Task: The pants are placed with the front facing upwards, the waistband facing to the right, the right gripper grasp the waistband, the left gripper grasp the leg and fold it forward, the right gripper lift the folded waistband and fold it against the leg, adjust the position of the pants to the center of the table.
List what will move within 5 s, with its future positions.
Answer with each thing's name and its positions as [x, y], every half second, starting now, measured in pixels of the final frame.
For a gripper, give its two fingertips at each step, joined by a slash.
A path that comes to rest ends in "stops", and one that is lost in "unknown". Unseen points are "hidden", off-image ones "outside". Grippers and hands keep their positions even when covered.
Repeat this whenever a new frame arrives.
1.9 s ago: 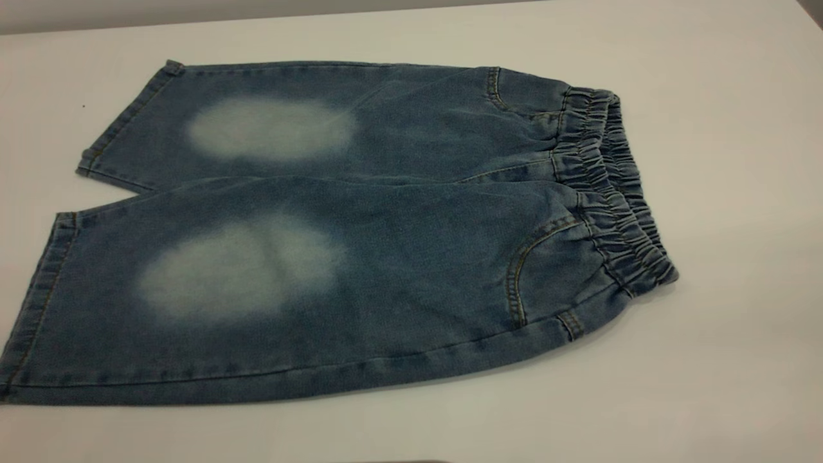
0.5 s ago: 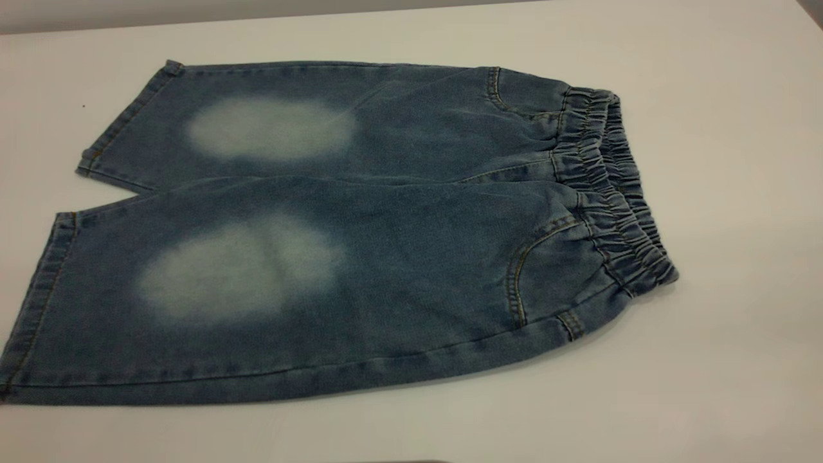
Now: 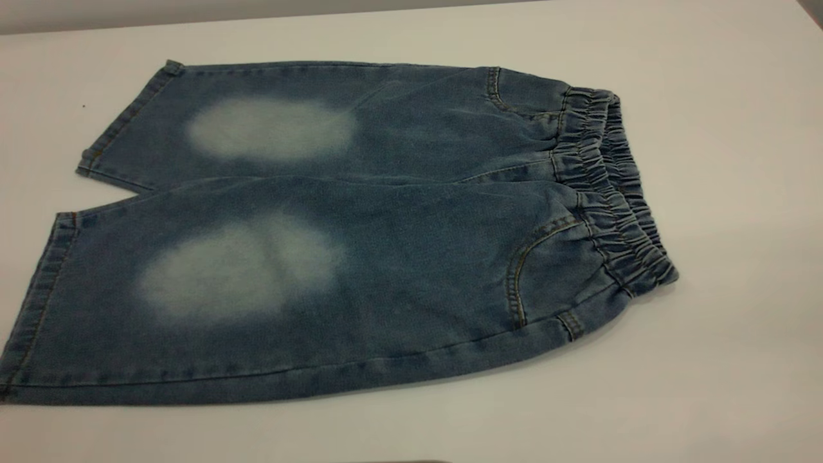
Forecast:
robot's left gripper: outside outside outside outside/[3, 121] [12, 150]/[61, 154] [50, 145]/[96, 157] [51, 142]/[97, 154] [51, 142]/[97, 153] [51, 138]/[98, 149] outside/[32, 193] outside/[26, 326]
robot's right gripper: outside outside outside [750, 170]/[822, 195] [655, 261]/[714, 286] [648, 249]/[693, 287] [636, 265]/[677, 303] [623, 257]/[661, 295] [614, 249]/[645, 280] [635, 275]/[637, 278] [634, 274]/[637, 277]

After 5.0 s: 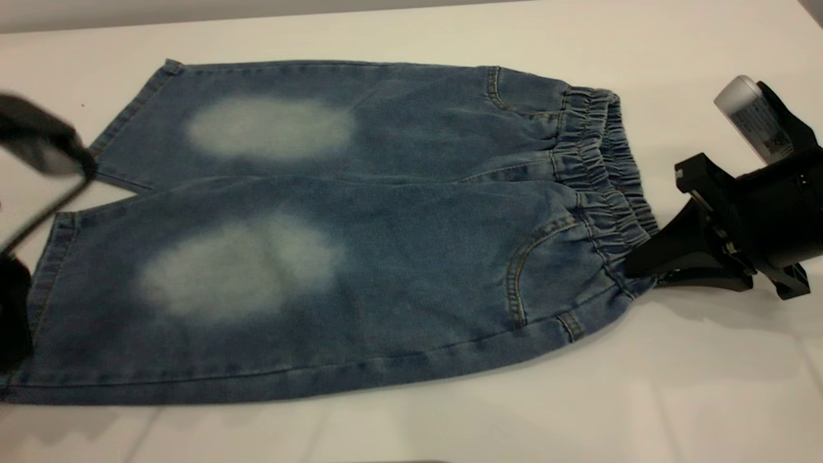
blue denim pants: [328, 232] [328, 232] [328, 232] [332, 226] [361, 194] [378, 182] [388, 155] [411, 155] stops
robot's left gripper: outside/[28, 337] [25, 328]/[53, 369] [57, 339]/[82, 375] [70, 357]/[72, 360] [26, 243]/[28, 246] outside [55, 32]/[58, 34] [182, 38]/[184, 40] [180, 19]/[212, 30] [145, 40]/[193, 52] [181, 34]/[227, 47]
robot's right gripper: [634, 274]/[637, 277] [634, 274]/[637, 277] [634, 274]/[637, 277] [631, 272]/[635, 276] [663, 246]/[667, 250] [694, 229]/[698, 235] [694, 114]/[696, 122] [679, 125]/[682, 132] [663, 86]/[677, 131] [641, 148]/[674, 209] [666, 166]/[704, 216]

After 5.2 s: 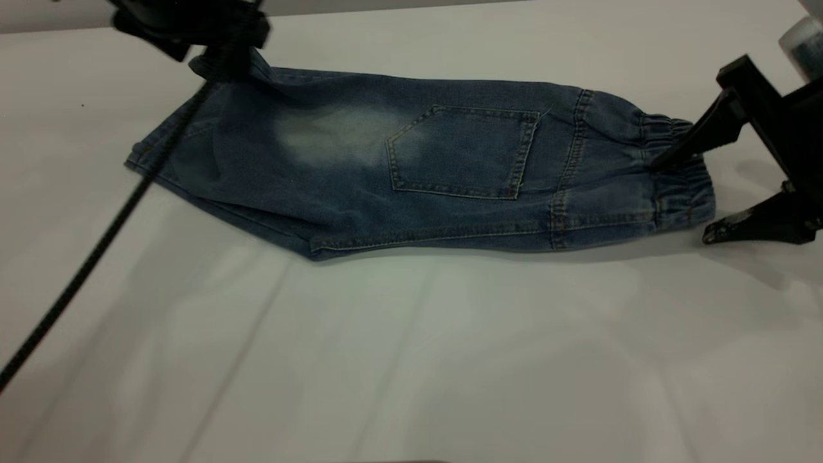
blue denim pants: [411, 159] [410, 157] [393, 149] [418, 145] [409, 141] [400, 143] [387, 152] [372, 162] [362, 167] stops
robot's left gripper: [222, 31]/[268, 46] [341, 65]/[384, 87] [464, 166]/[502, 192] [449, 111]/[487, 136] [385, 136]/[420, 159] outside/[407, 12] outside outside stops
robot's right gripper: [661, 181]/[697, 231] [670, 158]/[679, 173] outside outside outside outside outside [303, 38]/[312, 39] [230, 30]/[284, 42] [255, 53]/[307, 62] [305, 126]/[348, 144]

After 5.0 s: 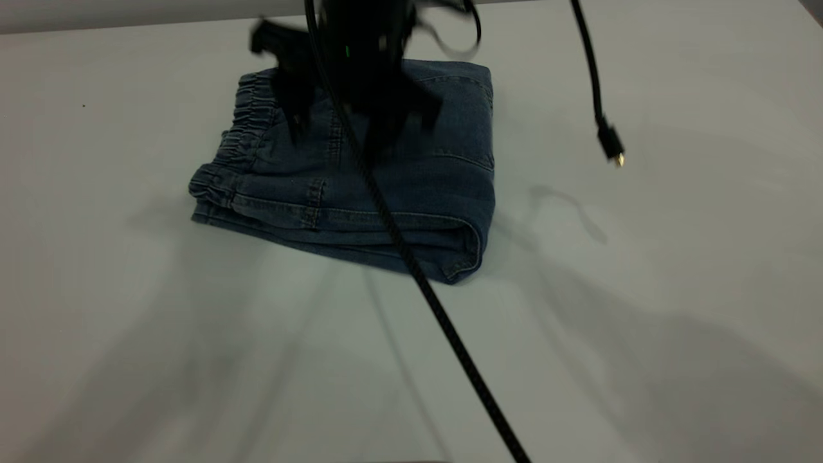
blue denim pants: [360, 168] [374, 172] [426, 179] stops
robot's right gripper: [309, 138]/[351, 157] [356, 186]/[393, 200] [400, 208]/[441, 210] [322, 63]/[370, 56] outside outside stops

